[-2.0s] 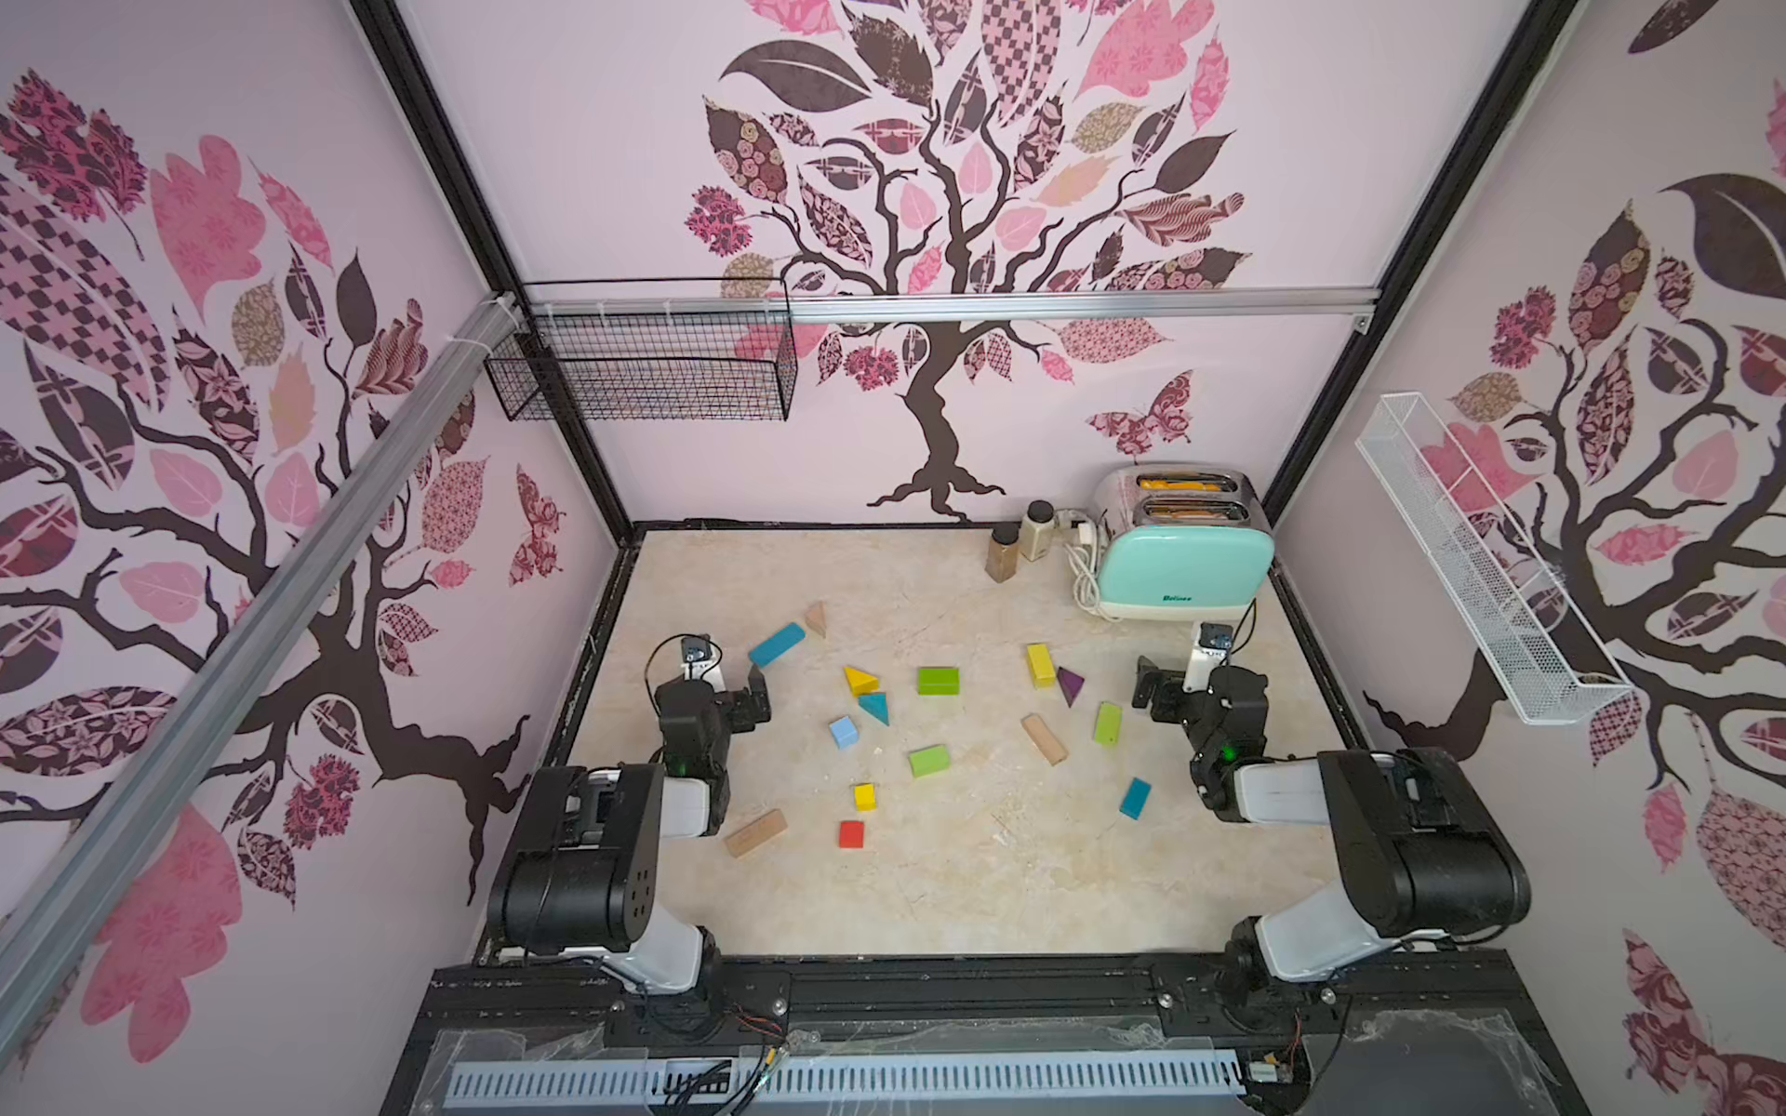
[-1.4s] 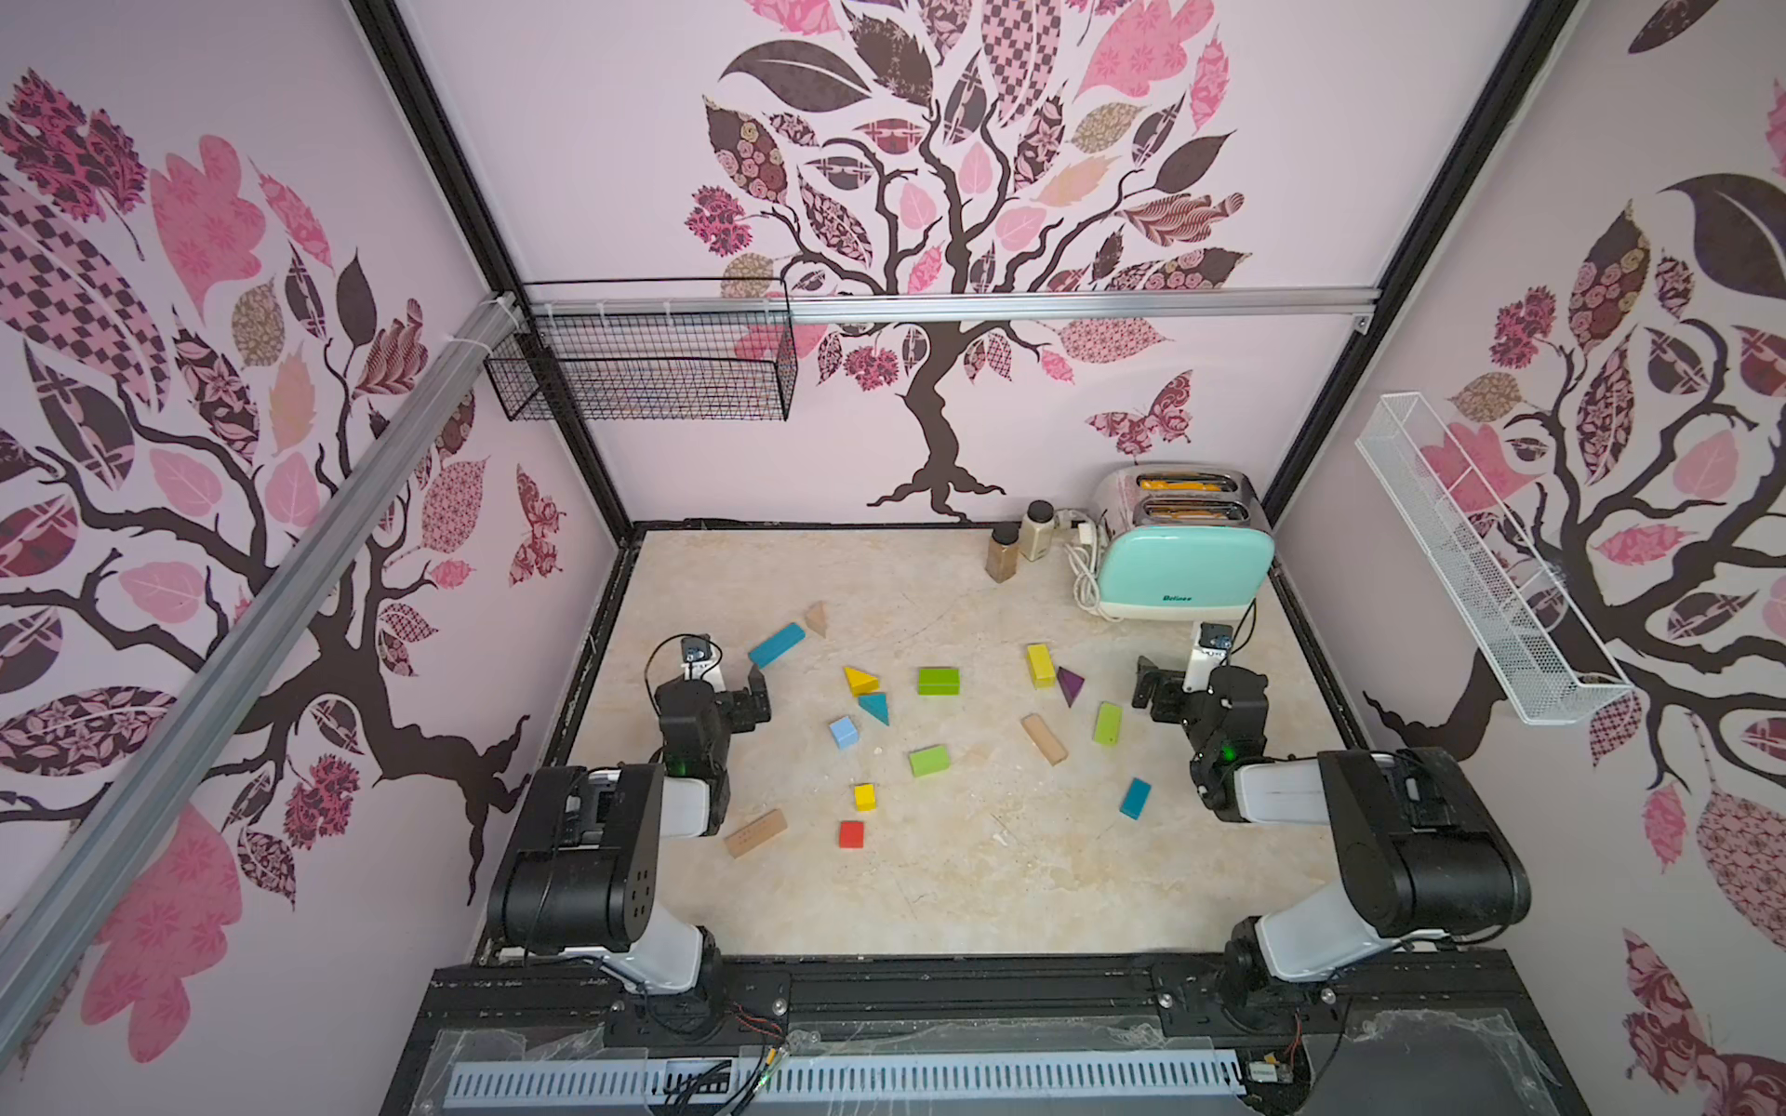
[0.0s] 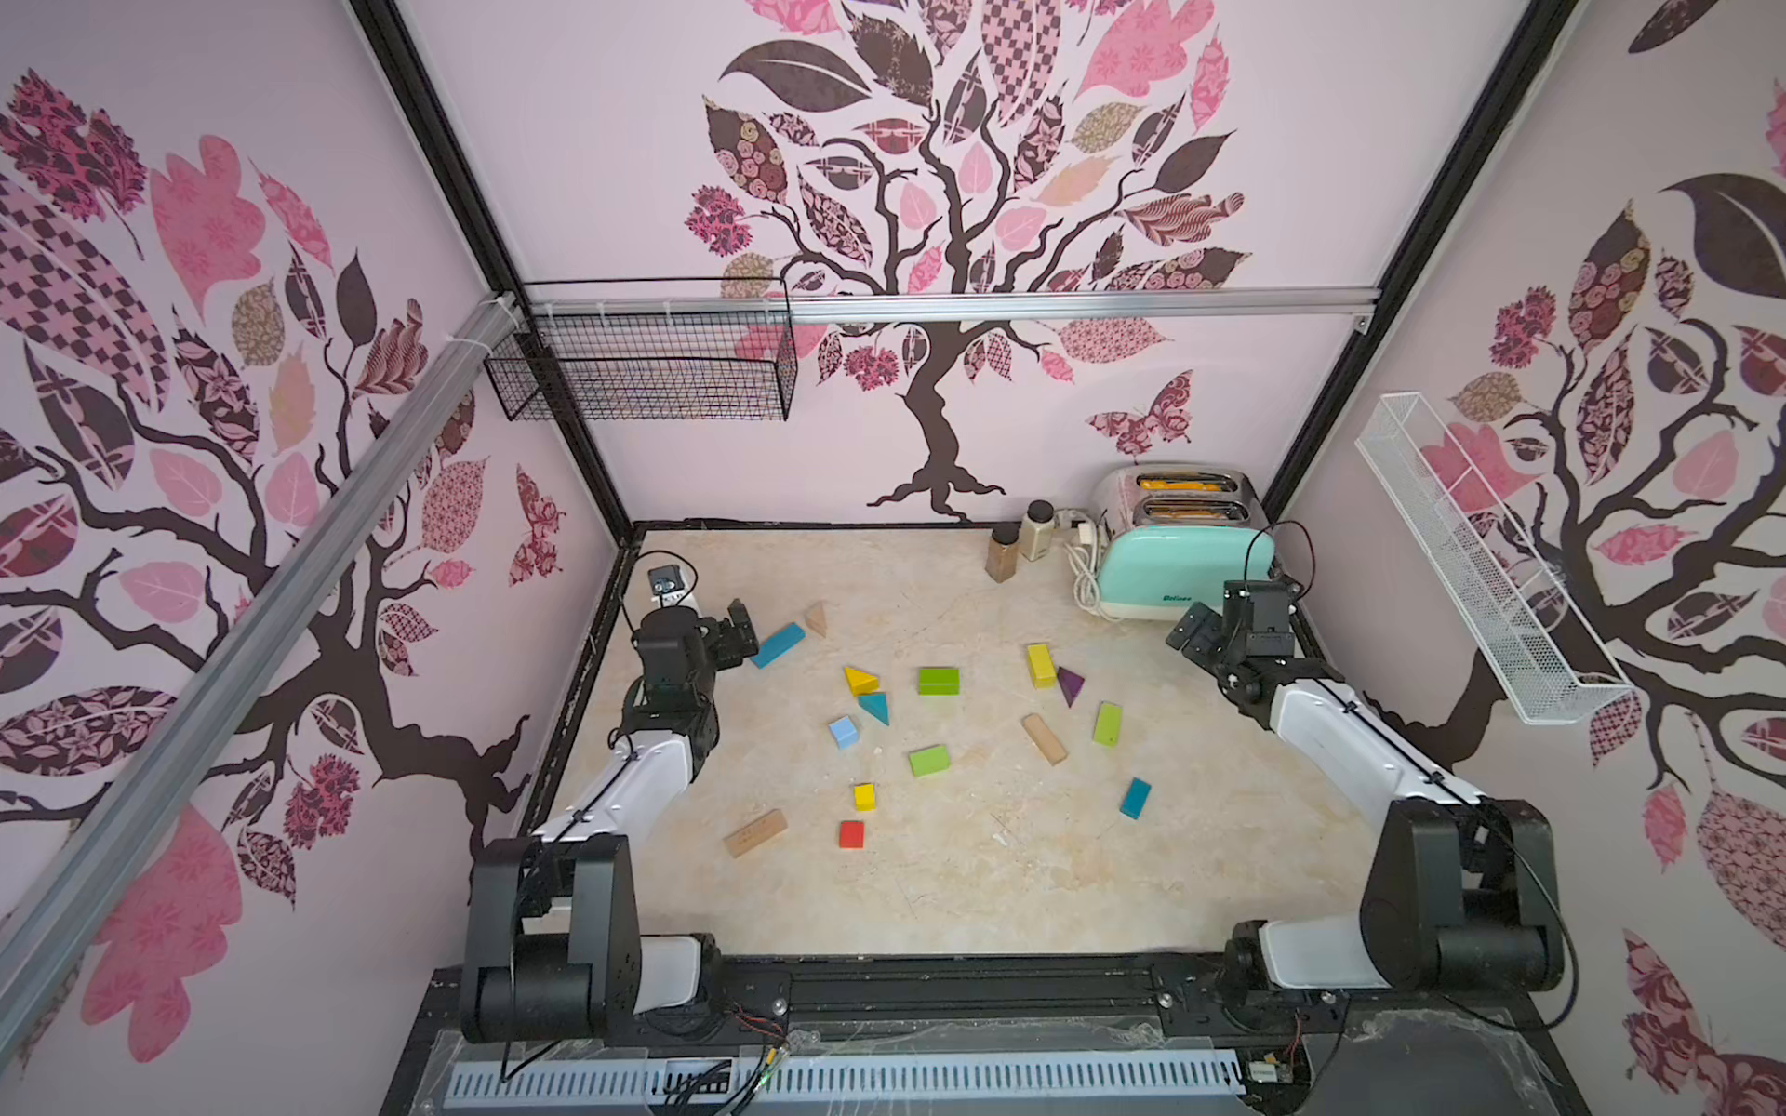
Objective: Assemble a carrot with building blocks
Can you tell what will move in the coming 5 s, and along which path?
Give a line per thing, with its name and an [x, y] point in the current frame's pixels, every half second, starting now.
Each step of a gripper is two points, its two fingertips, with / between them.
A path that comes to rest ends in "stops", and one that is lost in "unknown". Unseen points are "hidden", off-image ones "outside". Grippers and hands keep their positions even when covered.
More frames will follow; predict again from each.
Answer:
robot's left gripper: [671, 619]/[738, 602] [709, 605]/[772, 581] [742, 617]/[806, 602] [749, 665]/[808, 650] [756, 654]/[818, 643] [751, 664]/[811, 646] [744, 702]/[801, 679] [733, 710]/[795, 681] [733, 682]/[788, 650] [736, 657]/[787, 625] [744, 651]/[793, 620]
robot's right gripper: [1188, 625]/[1246, 665] [1141, 652]/[1204, 685] [1106, 651]/[1162, 671] [1066, 656]/[1113, 663] [1042, 651]/[1085, 650] [996, 675]/[1042, 670] [987, 680]/[1036, 674] [1000, 671]/[1057, 665] [1007, 650]/[1071, 650] [1019, 642]/[1082, 646] [1021, 640]/[1084, 646]

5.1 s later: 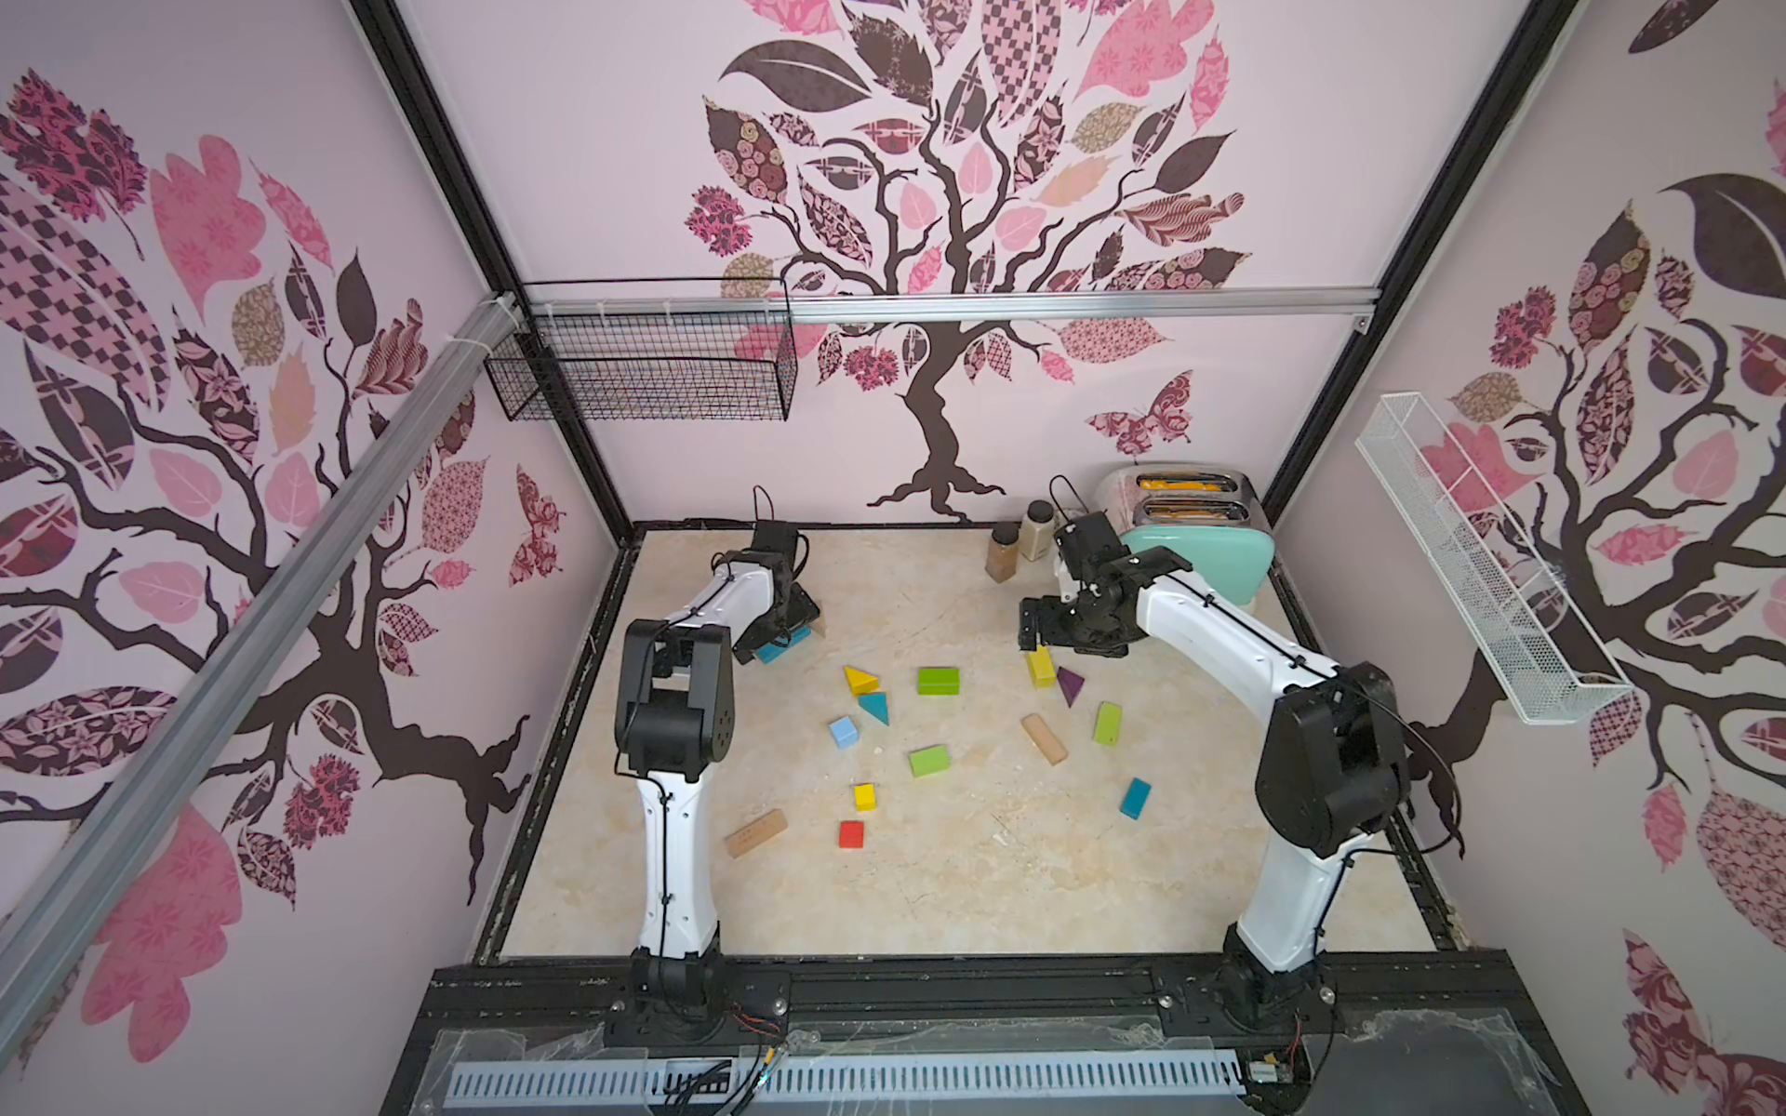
long teal block: [781, 642] [790, 642] [794, 645] [800, 648] [806, 651] [805, 657] [812, 664] hidden [980, 689] [989, 703] [985, 709]
robot's left gripper: [744, 650]/[793, 618] [756, 650]/[806, 621] [760, 652]/[810, 628] [784, 674]/[830, 657] [774, 689]/[831, 670] [780, 662]/[818, 654] [802, 682]/[820, 679] [878, 651]/[897, 654] [960, 698]/[975, 709] [968, 703]/[988, 724] [930, 663]/[971, 691]

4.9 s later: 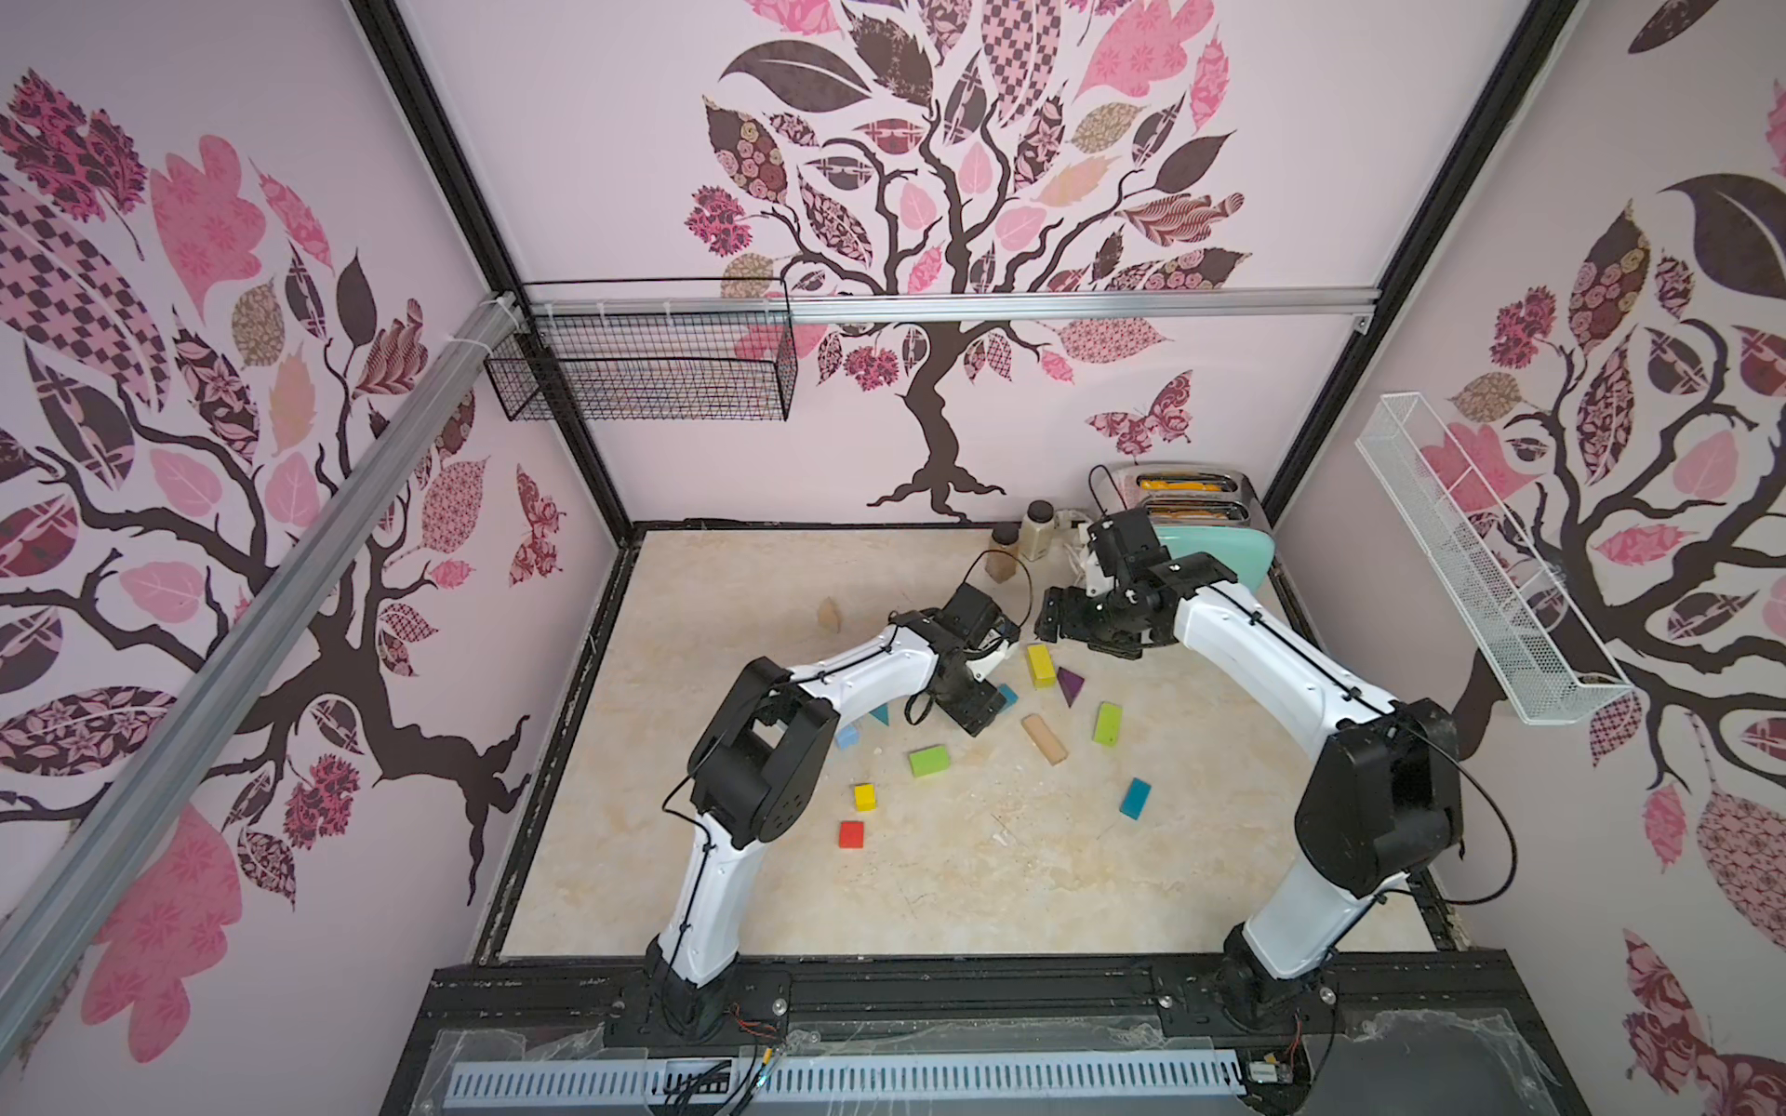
long teal block: [985, 709] [985, 709] [985, 709] [985, 709] [985, 709] [985, 709] [985, 711] [999, 710] [1024, 701] [1038, 695] [1038, 695]
robot's left gripper: [952, 687]/[987, 718] [841, 642]/[903, 649] [835, 666]/[897, 658] [837, 664]/[897, 655] stops
robot's right gripper: [1035, 629]/[1091, 642] [972, 669]/[1030, 664] [974, 685]/[1029, 668] [962, 695]/[1015, 673] [958, 708]/[1010, 687] [958, 716]/[1010, 696] [958, 721]/[1010, 699] [964, 719]/[1015, 700] [1002, 694]/[1058, 690] stops

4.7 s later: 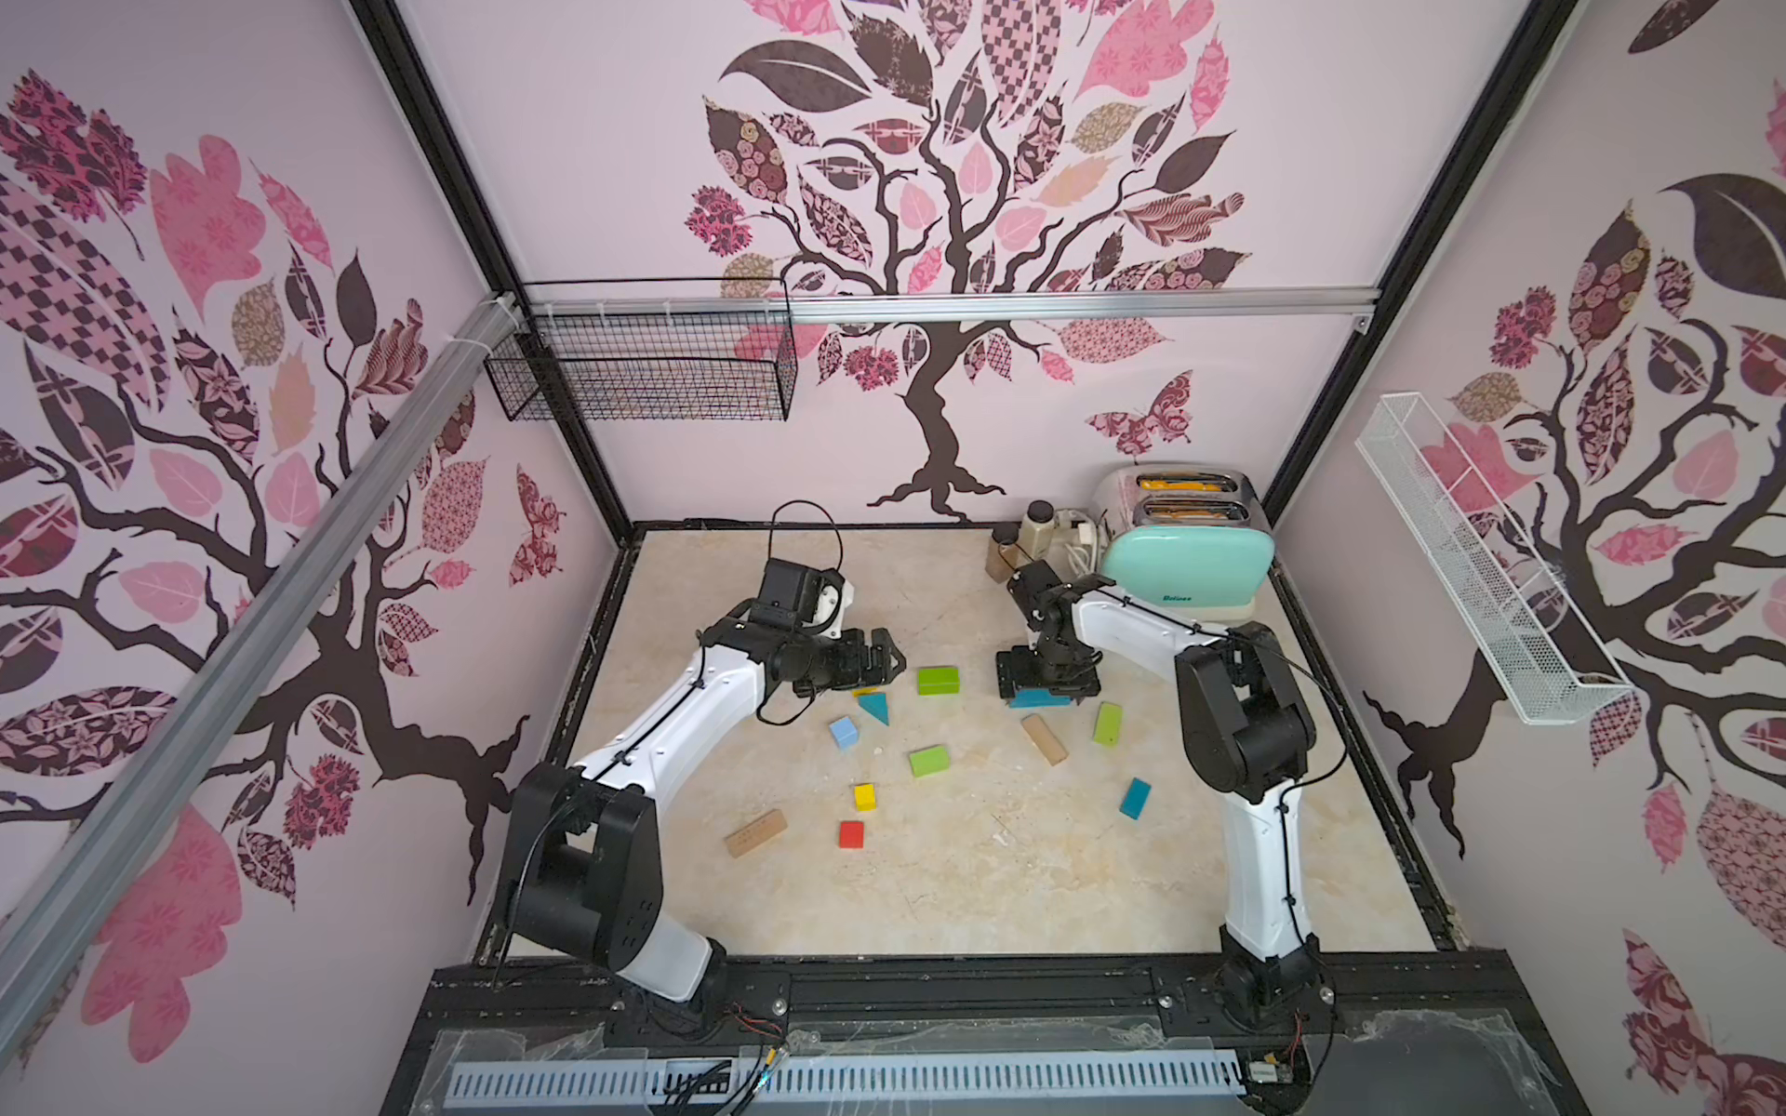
yellow rectangular block: hidden hidden [1041, 664] [1040, 663] [1015, 678] [966, 717] stops
robot's right gripper: [1008, 696]/[1068, 695] [1005, 678]/[1066, 677] [1011, 652]/[1055, 650] [1027, 656]/[1042, 655] [1017, 642]/[1033, 641] [946, 719]/[961, 713] [944, 722]/[960, 715] [936, 702]/[970, 689] [1066, 630]/[1099, 631] [1070, 667]/[1103, 666] [1076, 677]/[1093, 678]

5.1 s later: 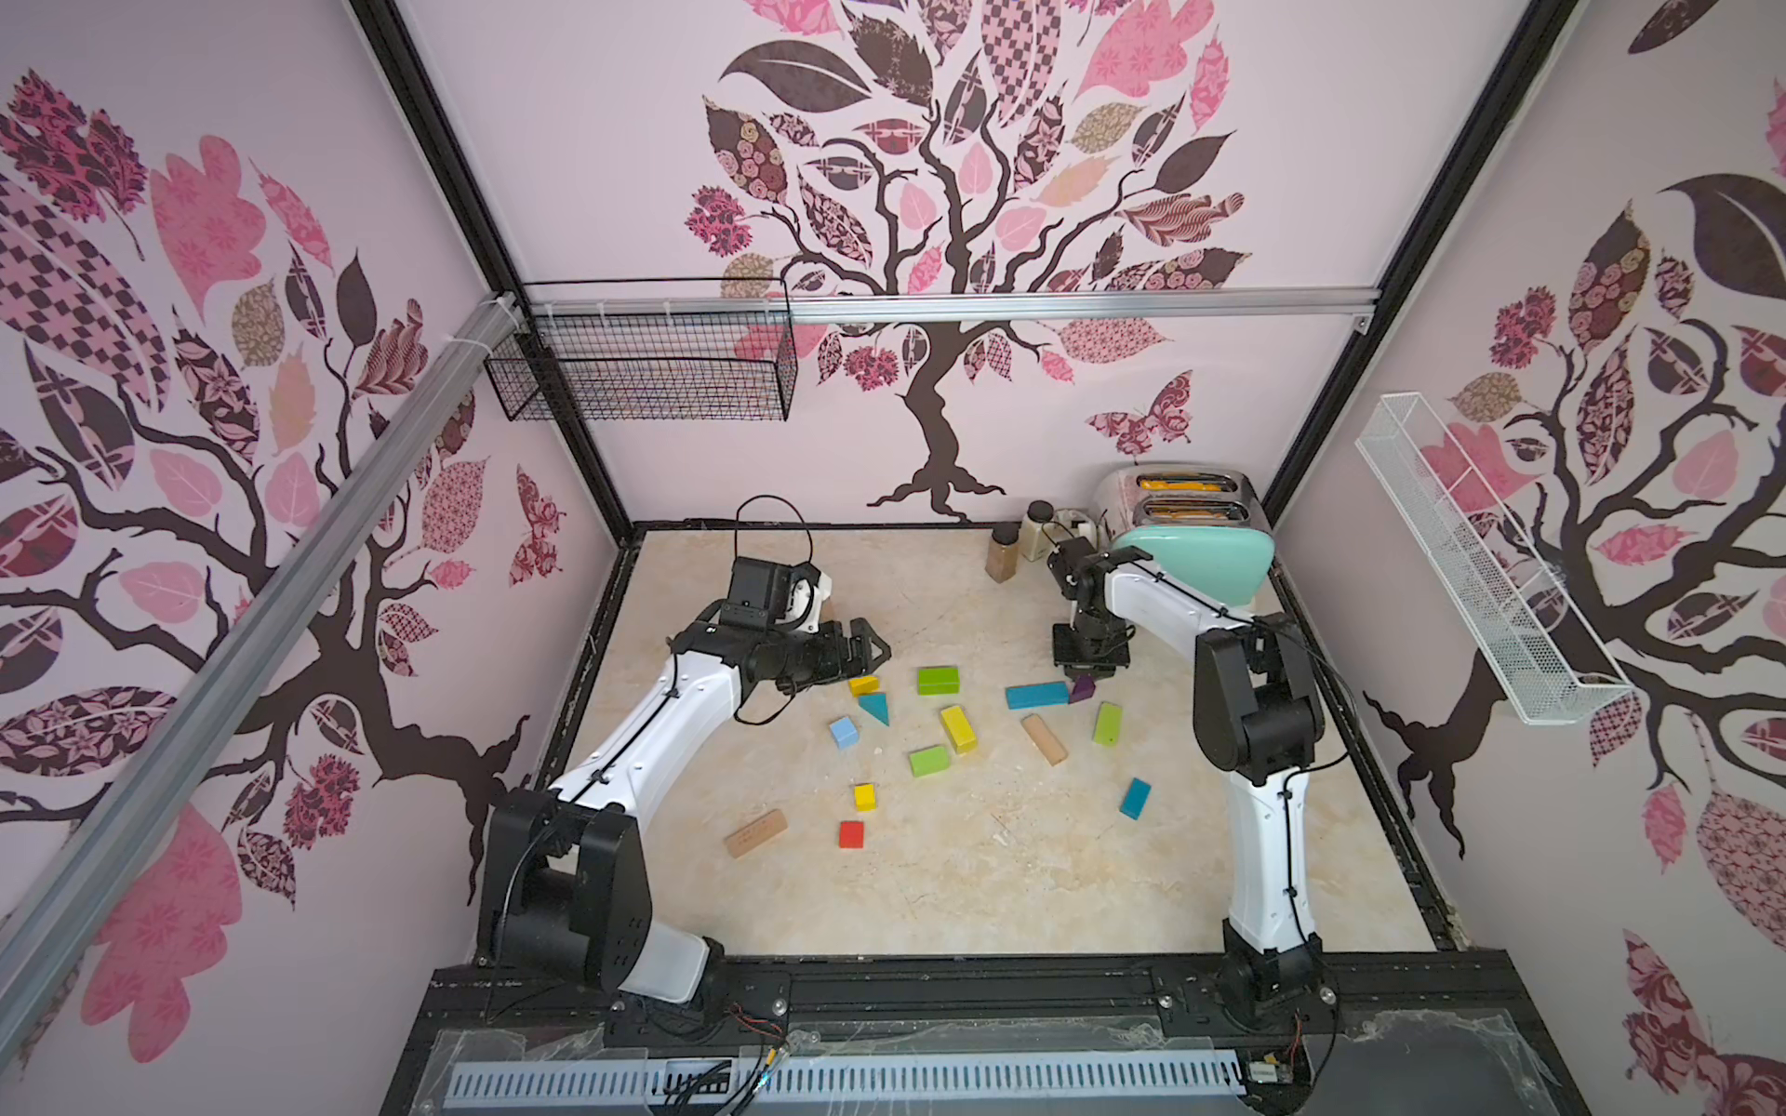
purple triangular block: [1080, 684] [1083, 686] [1083, 683] [1074, 665] stops
robot's left gripper: [835, 667]/[889, 653] [836, 667]/[889, 652] [837, 665]/[890, 651] [840, 666]/[894, 652] [830, 665]/[888, 653] [818, 687]/[878, 673] [826, 684]/[875, 669] [828, 687]/[871, 669] [839, 695]/[877, 676] stops
robot's right gripper: [1075, 677]/[1092, 677] [1070, 691]/[1101, 693] [1075, 692]/[1093, 694] [1067, 654]/[1085, 657] [1058, 660]/[1074, 666] [1047, 654]/[1081, 669] [1049, 619]/[1101, 635] [1039, 629]/[1093, 638] stops

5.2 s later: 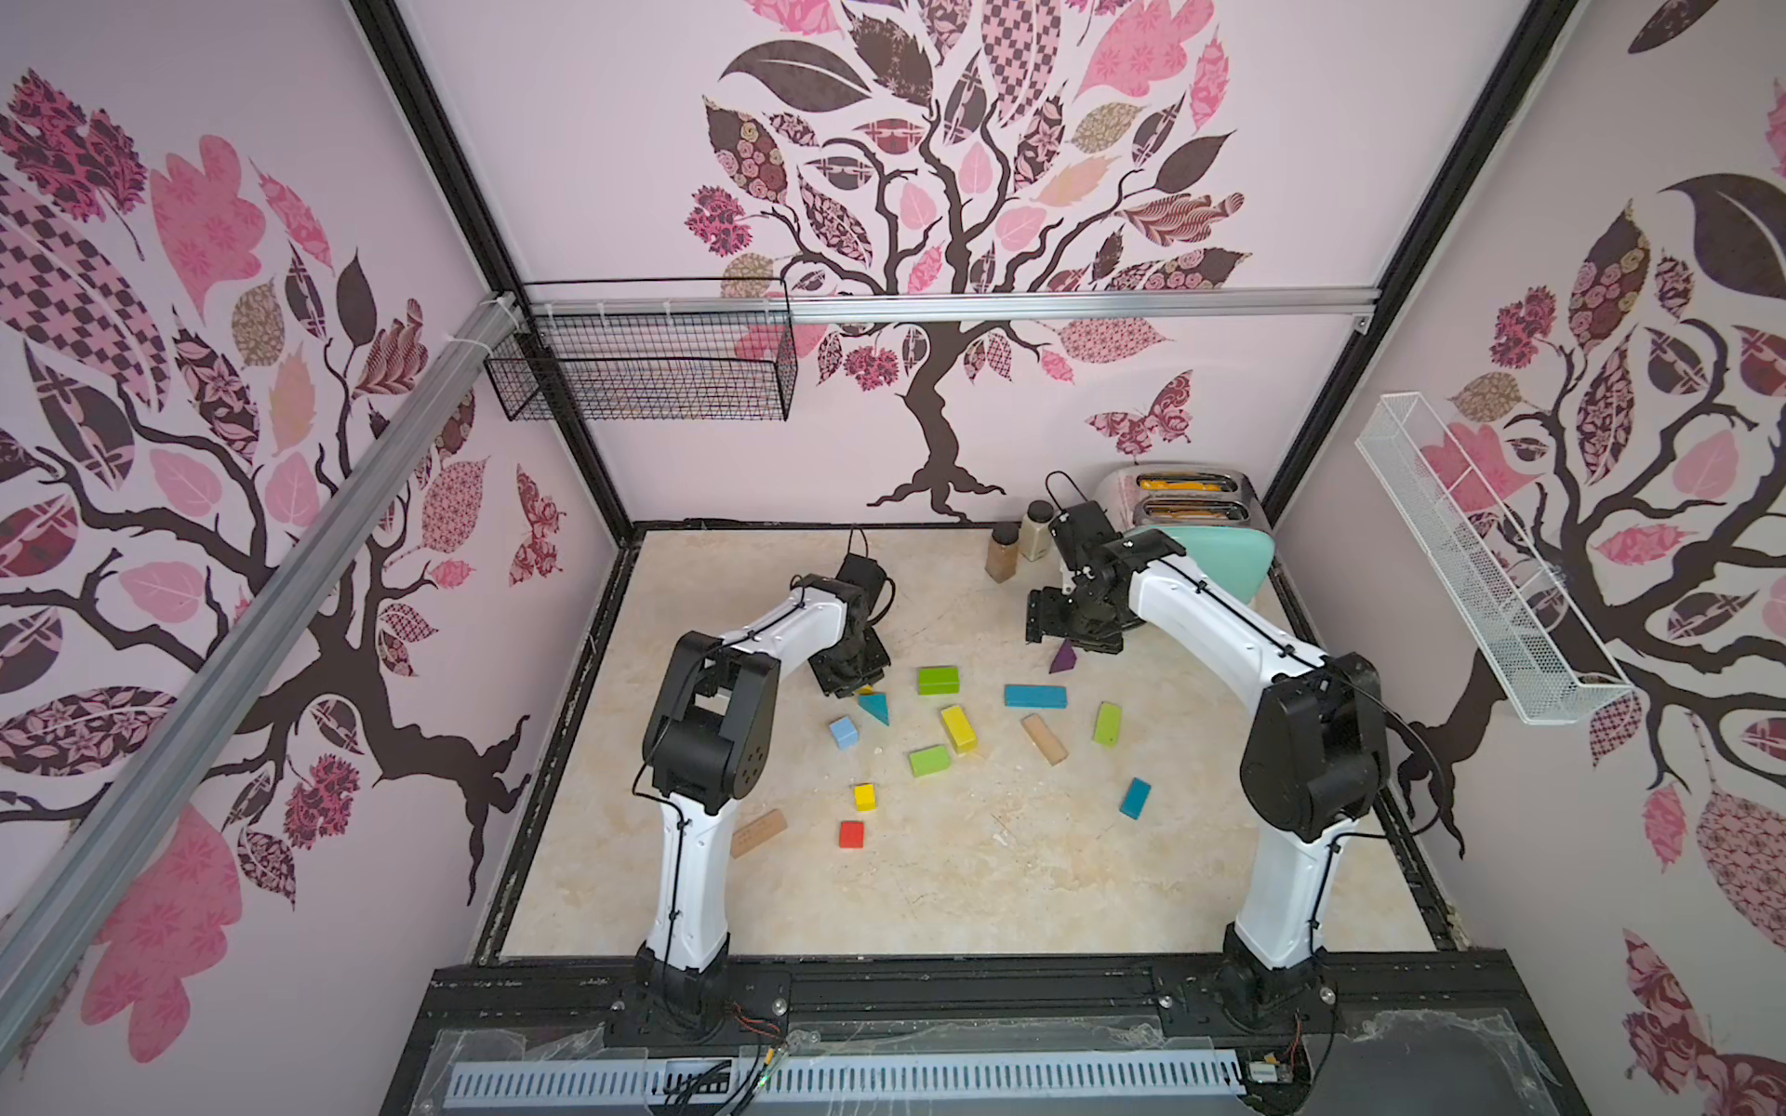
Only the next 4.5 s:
yellow triangular block: [862, 681] [893, 639] [985, 647] [1000, 658] stops
robot's left gripper: [849, 690]/[865, 682] [875, 643]/[892, 635] [972, 647]/[988, 641] [987, 662]/[1003, 656] [985, 661]/[1012, 651] [916, 611]/[952, 595] [866, 634]/[912, 615] [844, 661]/[888, 637] stops
robot's right gripper: [1029, 636]/[1082, 644] [1032, 633]/[1086, 641] [1047, 613]/[1102, 623] [1050, 625]/[1105, 635] [1049, 625]/[1105, 635] [1046, 623]/[1095, 630] [1014, 650]/[1051, 650] [1014, 716]/[1062, 714] [1036, 740]/[1058, 739] [1030, 742]/[1051, 736]

